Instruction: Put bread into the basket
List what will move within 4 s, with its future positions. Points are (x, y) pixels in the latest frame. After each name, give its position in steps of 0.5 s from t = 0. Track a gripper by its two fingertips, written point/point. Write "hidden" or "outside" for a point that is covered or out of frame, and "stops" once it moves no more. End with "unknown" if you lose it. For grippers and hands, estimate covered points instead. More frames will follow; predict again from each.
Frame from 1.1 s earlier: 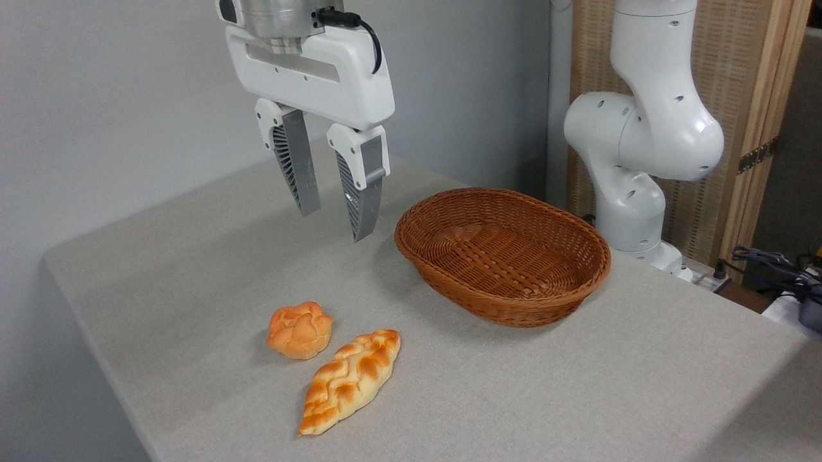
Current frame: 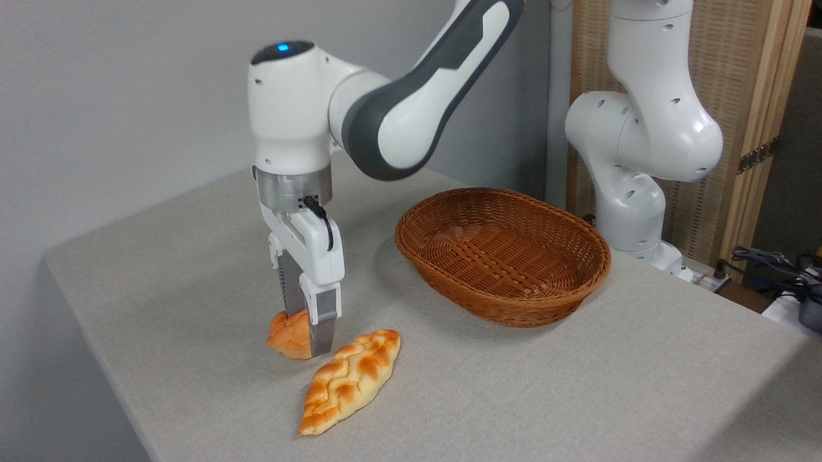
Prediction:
round knotted bread roll: (301, 330) (301, 334) (301, 329) (345, 307) (418, 278) (492, 249) stops
robot gripper: (298, 327)/(321, 354) (298, 332)/(317, 351) (296, 328)/(313, 339) (334, 300)/(350, 310) (401, 260)/(412, 270) (467, 221)/(475, 231) (395, 196)/(414, 216) (312, 182)/(350, 215) (297, 191)/(337, 223)

